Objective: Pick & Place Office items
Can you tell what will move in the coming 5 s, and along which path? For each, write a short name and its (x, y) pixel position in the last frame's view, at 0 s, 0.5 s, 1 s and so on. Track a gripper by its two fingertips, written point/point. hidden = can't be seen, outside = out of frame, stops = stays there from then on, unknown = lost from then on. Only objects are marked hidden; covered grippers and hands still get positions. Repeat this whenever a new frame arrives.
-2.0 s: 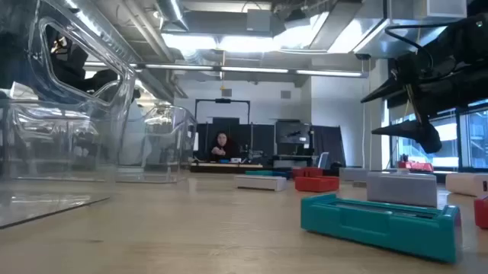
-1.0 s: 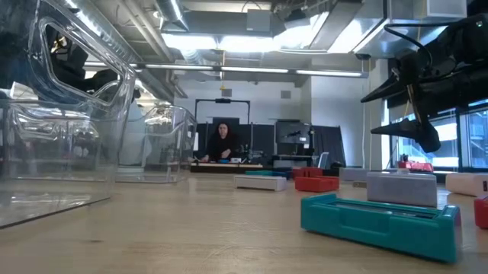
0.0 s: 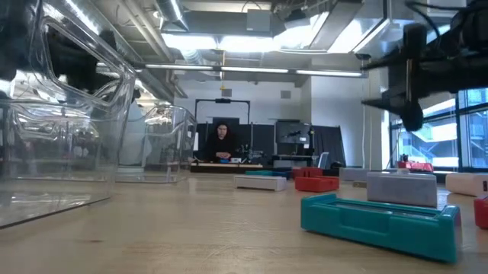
teal staple box: (258, 174) (258, 174) (258, 174) (258, 174) (258, 174) (258, 174) (258, 174) (258, 174) (261, 162) (275, 99) (285, 36)
robot's left gripper: (125, 80)/(139, 67) (143, 25)/(150, 6) (200, 25)/(210, 8) (261, 48)/(277, 33) (267, 116)/(288, 110) (251, 161)/(275, 161) (247, 173)/(270, 172) (247, 175)/(267, 180) (255, 178)/(265, 179) (278, 122)/(288, 119) (287, 33)/(295, 25)
robot's right gripper: (359, 69)/(361, 101) (359, 32)/(358, 65) (347, 31)/(353, 57) (347, 33)/(352, 53) (347, 34)/(352, 52) (348, 37)/(352, 52) (348, 42)/(355, 55) (348, 42)/(355, 55) (348, 42)/(355, 55) (348, 44)/(355, 56) (356, 55)/(373, 66)

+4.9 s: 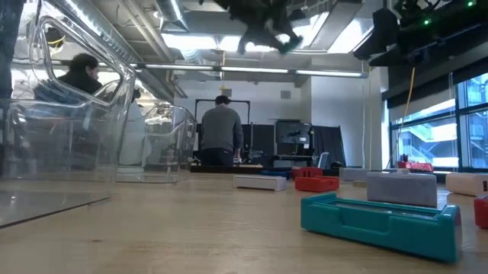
teal staple box: (287, 44) (264, 16) (199, 49) (167, 103) (138, 155) (140, 164) (138, 171) stops
robot's left gripper: (288, 49)/(297, 41) (266, 19)/(273, 9) (189, 51)/(196, 44) (145, 111)/(150, 109) (132, 156)/(138, 157) (136, 154)/(145, 154) (154, 122)/(163, 119) (239, 62)/(249, 58) (260, 111)/(268, 112) (274, 154)/(279, 163) (270, 159)/(275, 167)

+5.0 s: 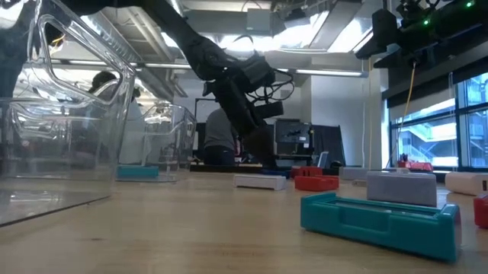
red staple box: (307, 173) (307, 173) (307, 173) (307, 173) (309, 171) (311, 168) (310, 162) (303, 109) (300, 21) hidden hidden
robot's left gripper: (270, 159)/(275, 167) (266, 146)/(275, 147) (231, 100)/(239, 99) (202, 29)/(214, 25) (188, 9)/(200, 3) (189, 11)/(198, 8) (187, 12)/(198, 9) (196, 18)/(210, 11) (238, 2)/outside outside outside
robot's right gripper: (357, 56)/(374, 66) (346, 60)/(360, 74) (325, 108)/(344, 125) (303, 137)/(326, 150) (287, 161)/(313, 168) (298, 171)/(324, 174) (309, 175)/(320, 176) (297, 123)/(303, 127) (299, 2)/(299, 11) outside outside

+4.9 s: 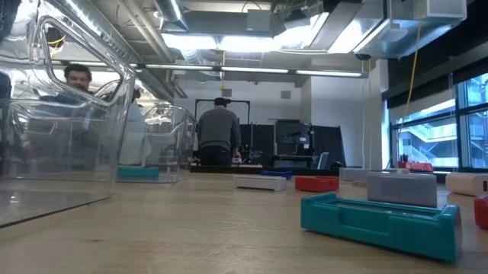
red staple box: hidden hidden hidden hidden hidden (155, 5) (75, 27) (11, 44) hidden hidden hidden
robot's left gripper: outside outside outside outside outside (161, 7)/outside (54, 13)/outside (15, 70)/outside outside outside outside
robot's right gripper: outside outside outside outside outside/(316, 20) (321, 4)/(318, 29) (309, 19)/(311, 45) (301, 52)/(309, 77) (329, 94)/(338, 103) (332, 96)/(336, 102) (333, 104)/(339, 106)

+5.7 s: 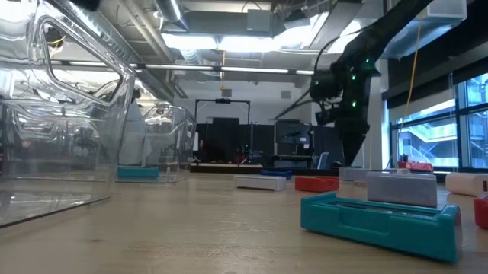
gray rectangular box: (354, 174) (354, 174) (353, 173) (339, 138) (307, 52) (290, 2) hidden (288, 2) (286, 2) (281, 2) (281, 2)
robot's right gripper: (348, 166)/(350, 163) (351, 176)/(353, 173) (352, 176)/(353, 174) (340, 157)/(344, 157) (297, 46)/(302, 58) outside outside outside/(286, 4) outside outside outside

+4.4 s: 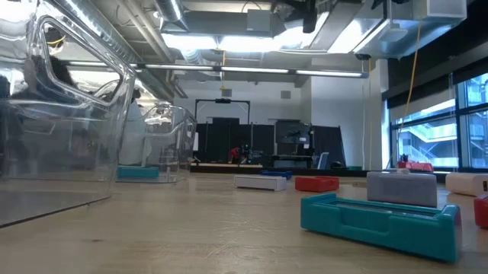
gray rectangular box: (281, 2) (281, 2) (281, 2) (282, 2) (286, 11) (306, 8) (305, 3) (301, 1) hidden hidden hidden
robot's right gripper: outside outside outside outside outside/(274, 17) outside/(300, 16) outside/(296, 8) outside outside outside/(282, 7) outside/(284, 32)

